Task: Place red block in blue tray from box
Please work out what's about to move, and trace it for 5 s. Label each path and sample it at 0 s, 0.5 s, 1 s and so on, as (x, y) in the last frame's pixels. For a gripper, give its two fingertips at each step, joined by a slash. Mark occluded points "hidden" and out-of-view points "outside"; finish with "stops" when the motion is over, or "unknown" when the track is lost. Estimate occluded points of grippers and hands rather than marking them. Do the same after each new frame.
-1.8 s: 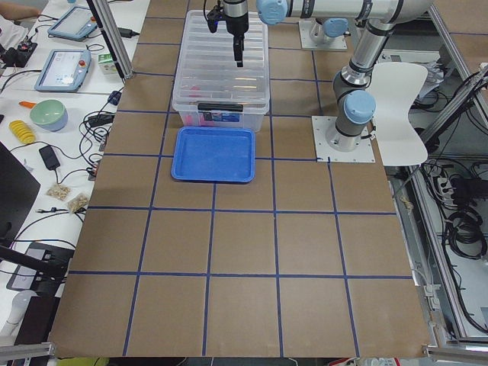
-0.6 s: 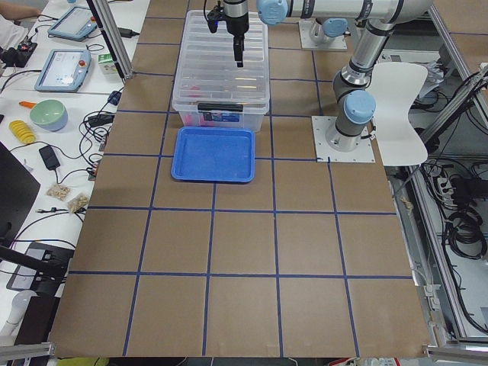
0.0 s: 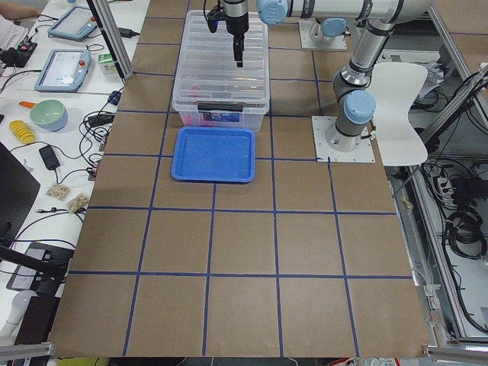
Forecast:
clear plastic box lid: (223, 58) (224, 50) (224, 43) (225, 36) (226, 31) (226, 27) stops
black robot gripper: (240, 66)/(239, 61) (240, 66)/(239, 61) (240, 66)/(239, 61) (239, 68)/(239, 62) (235, 73)/(235, 68) (232, 79)/(231, 73) (227, 87)/(227, 81) (223, 98)/(223, 93) (218, 109)/(218, 104) (216, 112)/(216, 107) (214, 114)/(215, 109)

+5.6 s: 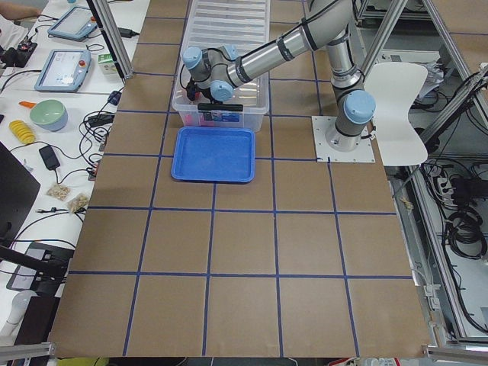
clear plastic box lid: (226, 24) (226, 24) (226, 24) (226, 24) (226, 24) (226, 24) (226, 24) (226, 24) (226, 26) (226, 28) (225, 37)
red block: hidden hidden hidden (207, 87) (206, 108) (205, 128) (207, 141) (211, 150) (212, 153) stops
black robot gripper: (212, 117)/(213, 111) (210, 105)/(210, 101) (207, 94)/(208, 90) (205, 90)/(206, 86) (204, 111)/(205, 107) (204, 132)/(205, 128) (206, 145)/(207, 140) (210, 154)/(210, 148) (208, 156)/(209, 150) (205, 157)/(206, 150) (207, 135)/(207, 127)

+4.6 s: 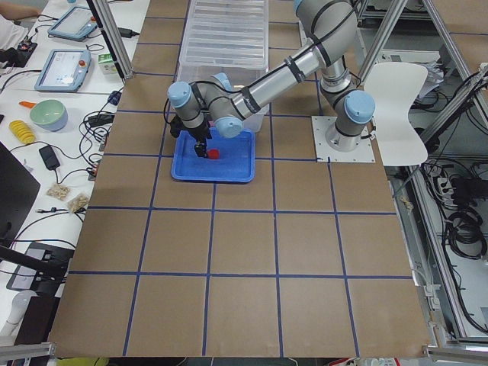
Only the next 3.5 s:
clear plastic box lid: (226, 28) (225, 39) (224, 49) (223, 57) stops
black robot gripper: (204, 157)/(206, 149) (207, 130)/(208, 123) (218, 95)/(218, 88) (231, 63)/(231, 57) (238, 62)/(238, 56) stops

